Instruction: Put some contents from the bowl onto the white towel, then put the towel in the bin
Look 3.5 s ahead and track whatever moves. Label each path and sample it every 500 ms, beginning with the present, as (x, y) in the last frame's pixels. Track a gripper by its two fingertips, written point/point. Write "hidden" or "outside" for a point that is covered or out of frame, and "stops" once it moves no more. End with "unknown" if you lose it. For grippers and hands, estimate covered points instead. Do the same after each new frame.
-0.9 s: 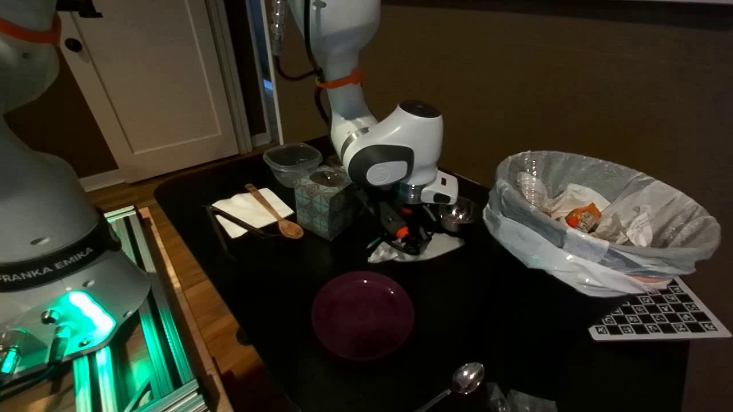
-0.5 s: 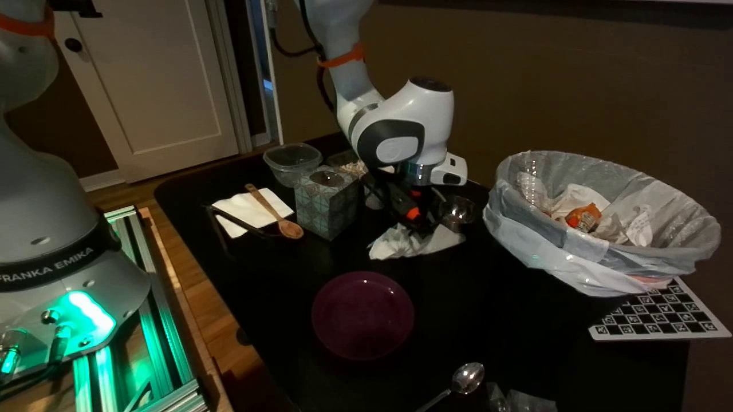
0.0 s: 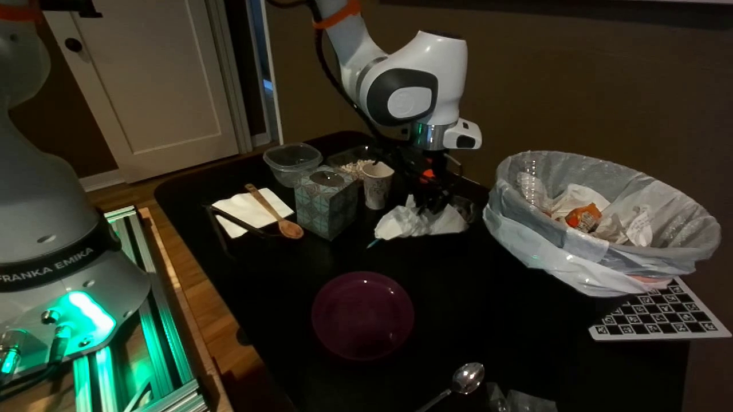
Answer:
white paper towel: (419, 219) (421, 190) (441, 144) (494, 118) (558, 134) (573, 171) (586, 202) (584, 201)
gripper: (422, 215)/(421, 214) (422, 187)/(420, 185) (433, 138)/(431, 137) (506, 94)/(503, 93) (570, 128)/(566, 128) (619, 164)/(595, 160) (658, 124)/(592, 120) (696, 69)/(610, 74)

